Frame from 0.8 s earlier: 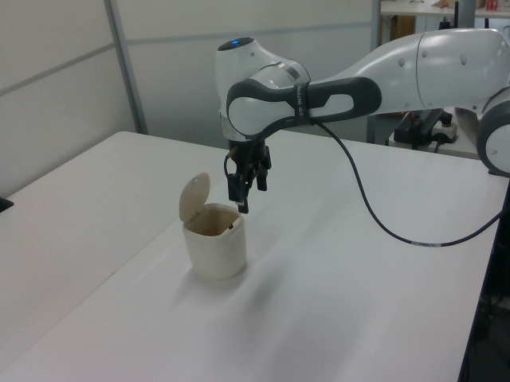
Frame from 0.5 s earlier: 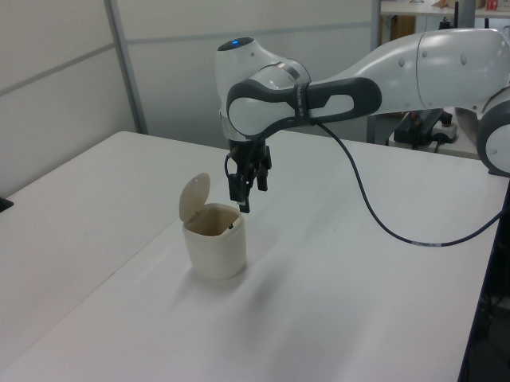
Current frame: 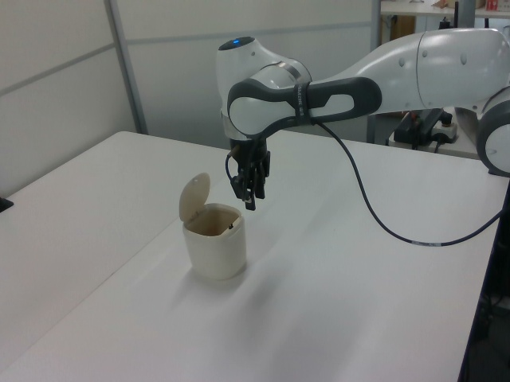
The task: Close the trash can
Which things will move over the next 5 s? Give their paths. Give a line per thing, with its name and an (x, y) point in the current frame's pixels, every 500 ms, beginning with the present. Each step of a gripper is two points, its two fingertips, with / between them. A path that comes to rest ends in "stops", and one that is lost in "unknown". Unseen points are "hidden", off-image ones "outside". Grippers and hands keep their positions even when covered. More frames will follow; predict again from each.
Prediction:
cream trash can lid: (194, 197) (194, 197) (194, 197) (194, 197) (196, 198) (206, 206) (214, 220) stops
gripper: (260, 197)/(251, 209) (257, 201)/(257, 201) (237, 180)/(237, 180) (192, 162)/(192, 163) (187, 182)/(187, 182) (206, 201)/(206, 201) (219, 217)/(219, 217) (220, 209)/(220, 209) (242, 196)/(233, 205) (255, 188)/(236, 209) (252, 198)/(234, 220)

